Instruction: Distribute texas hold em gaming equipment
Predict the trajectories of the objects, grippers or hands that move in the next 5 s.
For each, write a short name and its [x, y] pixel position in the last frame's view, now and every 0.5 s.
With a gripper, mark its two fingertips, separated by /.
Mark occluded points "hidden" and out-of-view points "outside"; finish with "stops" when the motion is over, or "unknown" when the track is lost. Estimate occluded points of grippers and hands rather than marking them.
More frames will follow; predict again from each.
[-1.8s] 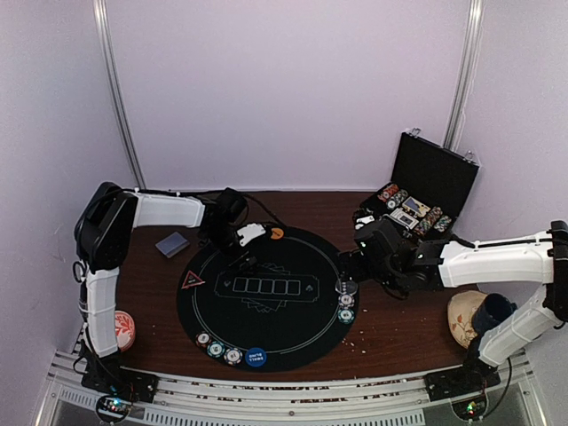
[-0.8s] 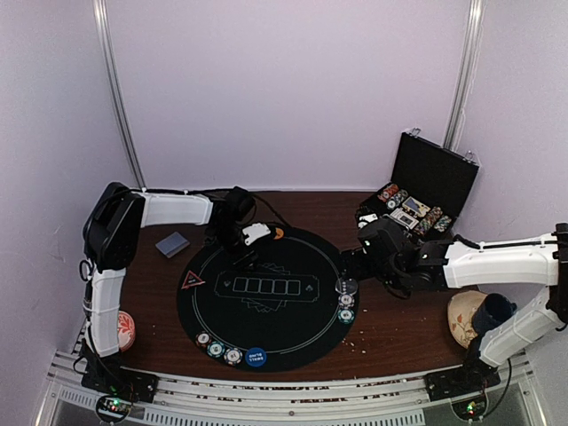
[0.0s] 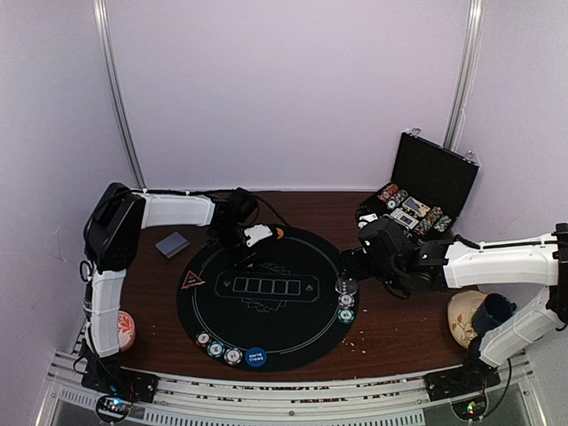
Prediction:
dark red poker chip stack: [249, 264] [249, 264] [236, 254] [229, 245] hidden hidden hidden hidden [233, 235] stops
left gripper: [244, 269]/[257, 261] [243, 267]/[256, 261] [230, 257]/[242, 251] [223, 248]/[235, 242] [225, 242]/[237, 236] [227, 241]/[240, 234] [228, 241]/[240, 234] [229, 241]/[241, 234] [227, 241]/[242, 234] [209, 259]/[227, 250] [190, 278]/[208, 266]
right gripper: [343, 280]/[341, 256] [343, 280]/[341, 256] [343, 280]/[341, 256] [343, 280]/[341, 256] [343, 280]/[341, 256] [343, 280]/[341, 256] [343, 280]/[340, 256] [343, 280]/[340, 256] [344, 278]/[342, 255] [368, 271]/[367, 251] [387, 271]/[387, 252]

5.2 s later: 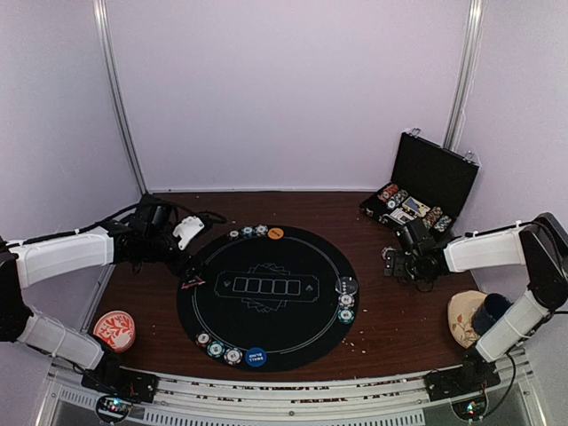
right gripper: [386, 275]/[388, 255] [389, 278]/[391, 259] [391, 280]/[394, 262] [394, 280]/[395, 265] [395, 275]/[396, 261] [371, 280]/[371, 262] [312, 297]/[313, 284] [304, 323]/[305, 310] [316, 334]/[318, 321] [323, 339]/[326, 325] [323, 339]/[326, 325]

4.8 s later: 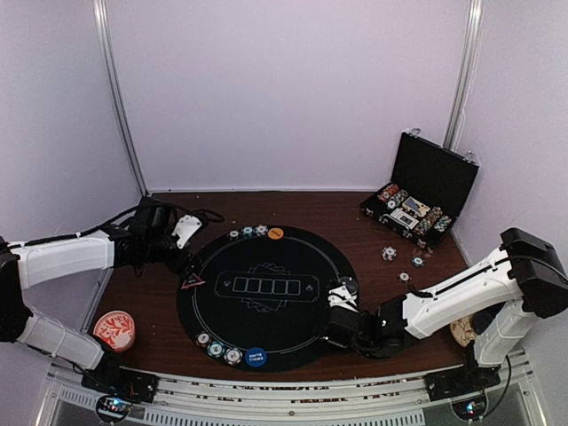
left gripper: [184, 279]/[200, 266] [185, 280]/[200, 267] [185, 280]/[200, 267] [185, 280]/[200, 267] [185, 280]/[200, 267] [182, 277]/[197, 263] [182, 278]/[198, 263] [187, 287]/[202, 274] [186, 291]/[200, 278] [180, 282]/[193, 267] [172, 272]/[185, 256]
right gripper: [323, 339]/[326, 325] [323, 339]/[326, 325] [323, 340]/[326, 324] [319, 343]/[324, 321] [313, 322]/[313, 301] [349, 271]/[348, 248] [373, 239]/[372, 214] [372, 242]/[371, 218] [371, 244]/[370, 220] [373, 244]/[372, 219] [377, 241]/[377, 217]

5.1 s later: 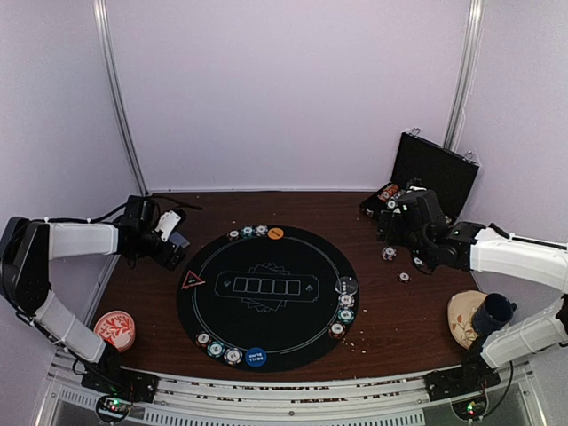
left gripper: [170, 270]/[184, 254] [166, 261]/[179, 245] [164, 253]/[178, 239] [160, 247]/[175, 239] [161, 251]/[177, 246] stops
right gripper: [378, 240]/[380, 217] [375, 245]/[376, 221] [370, 248]/[372, 224] [366, 251]/[367, 226] [364, 254]/[364, 228] [362, 255]/[363, 230] [361, 256]/[362, 230] [360, 256]/[361, 231] stops

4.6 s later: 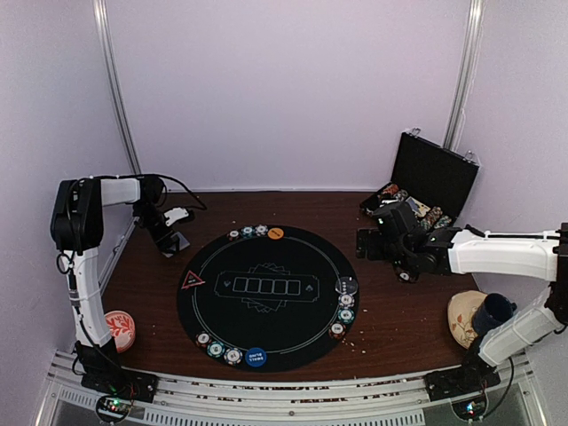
left gripper: [163, 254]/[178, 249] [163, 254]/[178, 250] [163, 254]/[178, 250] [163, 254]/[178, 251] [162, 253]/[177, 254] [162, 254]/[176, 256] stops
right gripper: [357, 257]/[358, 233] [356, 259]/[356, 234] [351, 261]/[350, 236] [337, 261]/[335, 236] [301, 253]/[298, 227] [255, 254]/[252, 228] [258, 258]/[255, 232] [261, 262]/[257, 235] [259, 259]/[256, 233] [256, 255]/[252, 229] [248, 255]/[244, 228]

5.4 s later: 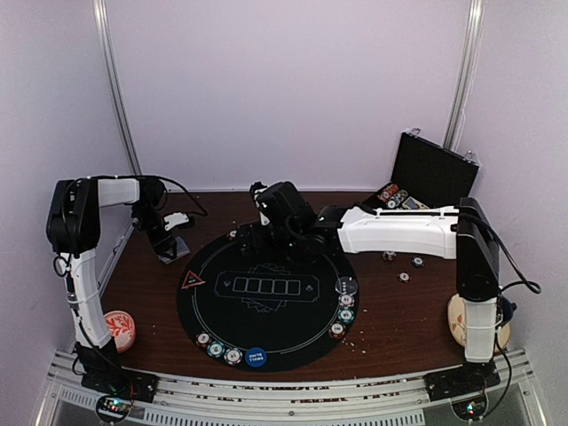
blue-backed card deck: [173, 249] [174, 245] [183, 253] [190, 261] [197, 270] [199, 272] [199, 275] [198, 278] hidden hidden hidden
blue-backed playing card: [173, 248] [174, 243] [183, 250] [190, 259] [197, 267] [199, 270] [201, 272] [209, 270] [228, 255] [259, 250] [278, 288]
left gripper: [161, 256]/[175, 257] [159, 251]/[176, 253] [166, 261]/[184, 262] [171, 268]/[189, 270] [177, 274]/[195, 278] [179, 277]/[196, 280] [179, 281]/[197, 284] [176, 277]/[196, 279] [167, 257]/[192, 251] [157, 260]/[178, 249] [155, 258]/[177, 245]
right gripper: [242, 255]/[239, 229] [226, 260]/[223, 235] [218, 252]/[213, 236] [215, 260]/[207, 245] [211, 269]/[202, 254] [205, 271]/[198, 260] [203, 272]/[200, 265] [210, 266]/[208, 263] [230, 249]/[228, 246] [257, 246]/[254, 242] [272, 285]/[269, 280]

